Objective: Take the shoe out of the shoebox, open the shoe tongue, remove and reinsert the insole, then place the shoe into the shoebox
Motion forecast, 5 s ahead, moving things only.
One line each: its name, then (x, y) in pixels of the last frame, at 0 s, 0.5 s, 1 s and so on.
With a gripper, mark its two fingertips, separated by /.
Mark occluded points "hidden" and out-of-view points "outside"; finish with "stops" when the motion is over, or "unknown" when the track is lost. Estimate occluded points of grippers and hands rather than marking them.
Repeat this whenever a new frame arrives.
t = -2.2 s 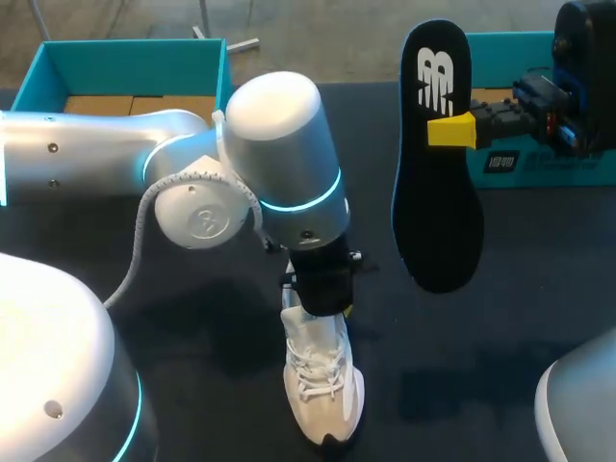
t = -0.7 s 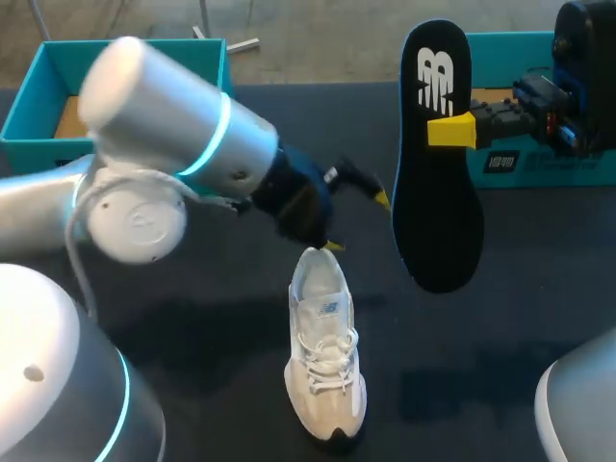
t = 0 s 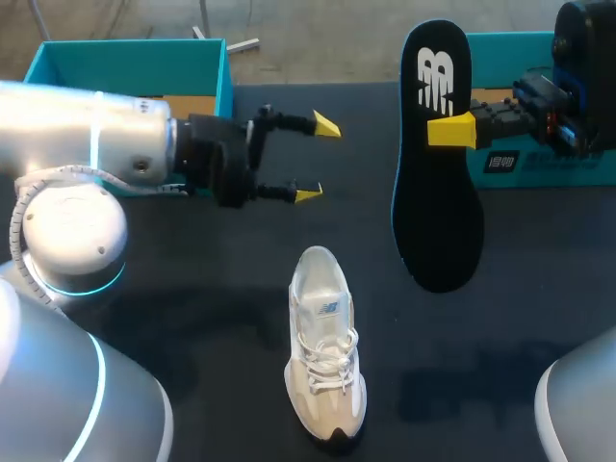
black and blue insole: (438, 162) (438, 162) (438, 162) (446, 149) (442, 128) (430, 119) (429, 122) (428, 125) (413, 128) (406, 132) (398, 135)
robot's left gripper: (336, 134)/(320, 185) (320, 118)/(319, 168) (321, 111)/(317, 161) (321, 110)/(318, 160) (321, 110)/(317, 160) (320, 110)/(317, 160) (320, 110)/(317, 159) (320, 109)/(317, 159) (325, 109)/(322, 157) (341, 105)/(338, 151) (356, 104)/(353, 150)
robot's right gripper: (426, 134)/(426, 133) (426, 134)/(426, 133) (426, 134)/(426, 133) (442, 112)/(441, 111) (426, 83)/(426, 83) (416, 77)/(415, 77) (433, 73)/(433, 74) (412, 86)/(412, 87) (397, 89)/(397, 90) (392, 93)/(392, 94) (384, 97)/(384, 98)

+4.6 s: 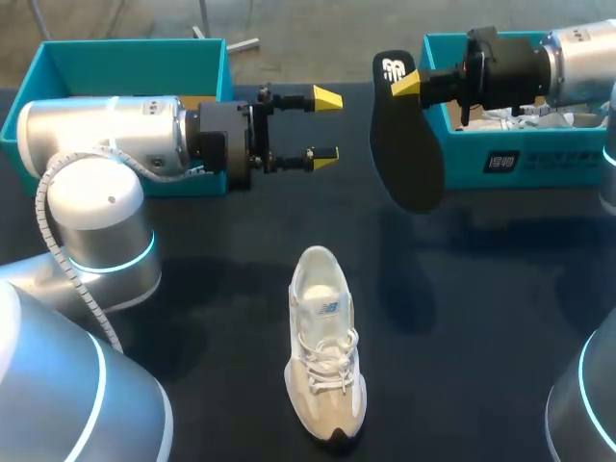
black and blue insole: (405, 133) (396, 136) (393, 137) (393, 137) (393, 137) (393, 136) (393, 133) (378, 134) (353, 136) (338, 138) (322, 135)
robot's left gripper: (341, 104)/(338, 151) (360, 102)/(358, 149) (373, 114)/(371, 135) (380, 119)/(378, 135) (389, 120)/(387, 128) (392, 120)/(390, 127) (392, 121)/(391, 124) (380, 122)/(380, 125) (352, 125)/(352, 128) (337, 128)/(337, 132) (322, 127)/(322, 131)
robot's right gripper: (392, 93)/(392, 94) (382, 96)/(382, 98) (380, 96)/(380, 98) (380, 96)/(380, 98) (380, 96)/(380, 98) (380, 96)/(380, 98) (380, 96)/(380, 98) (390, 87)/(392, 119) (407, 80)/(417, 127) stops

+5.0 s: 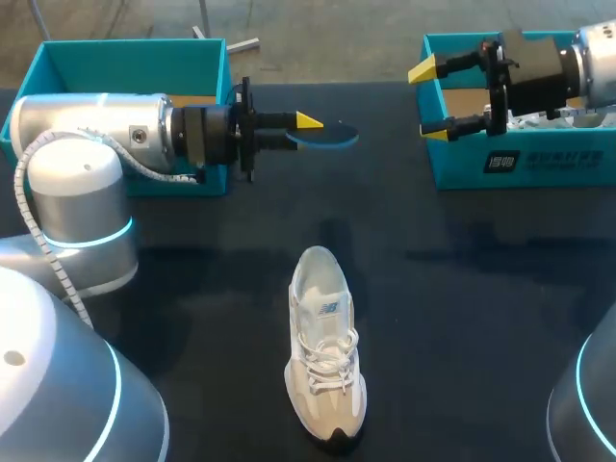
black and blue insole: (322, 135) (318, 119) (306, 93) (307, 97) (313, 104) (317, 118) (321, 132) (323, 144) stops
robot's left gripper: (322, 127)/(322, 131) (320, 116)/(320, 120) (307, 98)/(307, 101) (309, 103)/(308, 105) (315, 104)/(314, 104) (315, 108)/(314, 106) (320, 121)/(319, 118) (322, 129)/(322, 126) stops
robot's right gripper: (408, 82)/(419, 128) (408, 82)/(419, 128) (409, 82)/(419, 128) (409, 82)/(419, 128) (409, 82)/(420, 128) (409, 82)/(420, 128) (409, 82)/(420, 128) (409, 82)/(420, 128) (409, 82)/(420, 128) (402, 49)/(429, 93) (350, 26)/(400, 60)

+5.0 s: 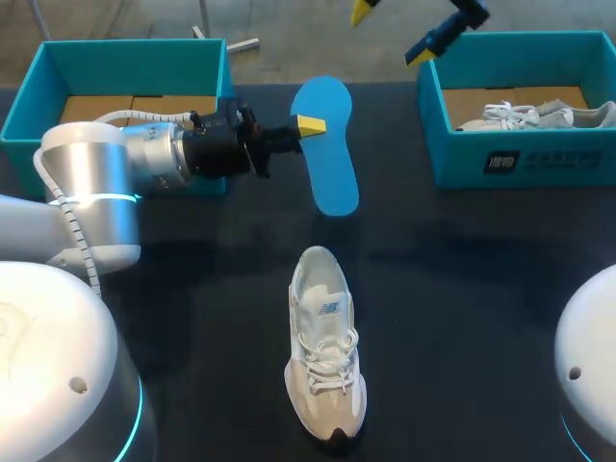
robot's right gripper: (350, 26)/(400, 60) (320, 48)/(385, 62) (303, 64)/(372, 58) (281, 73)/(348, 62) (321, 68)/(389, 67) (351, 64)/(415, 75) (365, 66)/(421, 89) (371, 69)/(414, 105) (377, 73)/(405, 117) (380, 85)/(397, 131) (381, 91)/(390, 138)

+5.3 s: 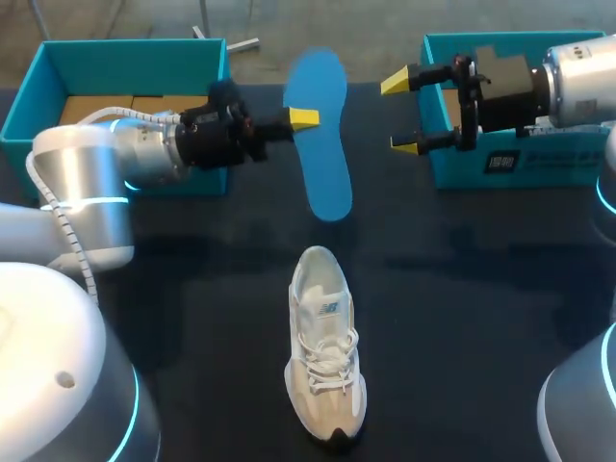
black and blue insole: (320, 132) (310, 113) (304, 98) (310, 96) (307, 118) (310, 125) (313, 122) (317, 119) stops
robot's left gripper: (318, 119)/(317, 117) (310, 112)/(310, 112) (308, 111)/(308, 112) (314, 116)/(314, 119) (305, 122)/(305, 126) (305, 123)/(305, 127) (310, 117)/(309, 120) (317, 116)/(317, 118) (316, 109)/(316, 112) stops
robot's right gripper: (381, 92)/(390, 140) (381, 92)/(391, 139) (382, 92)/(391, 139) (381, 92)/(391, 139) (381, 91)/(390, 139) (381, 91)/(390, 139) (381, 91)/(390, 139) (381, 92)/(390, 139) (381, 92)/(390, 139) (359, 98)/(366, 144) (335, 109)/(342, 134)

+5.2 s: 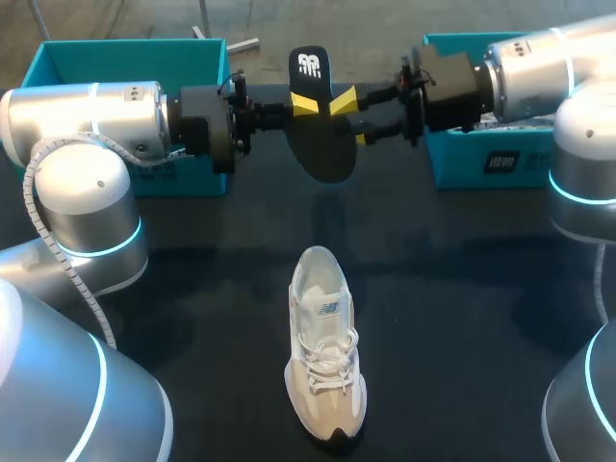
black and blue insole: (320, 117) (320, 117) (320, 117) (320, 117) (320, 116) (320, 117) (324, 121) (329, 123) (336, 126) (350, 136) (350, 144)
robot's left gripper: (317, 109)/(317, 111) (317, 109)/(317, 111) (317, 109)/(317, 111) (317, 109)/(317, 111) (317, 109)/(317, 111) (317, 109)/(317, 111) (311, 106)/(306, 131) (279, 114)/(258, 154) (278, 116)/(253, 159) (261, 148)/(229, 194) (263, 164)/(227, 210)
robot's right gripper: (330, 112)/(336, 132) (323, 120)/(328, 136) (321, 124)/(325, 140) (318, 129)/(320, 135) (318, 127)/(320, 135) (318, 130)/(319, 132) (323, 132)/(323, 134) (332, 139)/(333, 140) (334, 140)/(334, 141) (351, 157)/(351, 158) (349, 166)/(349, 166)

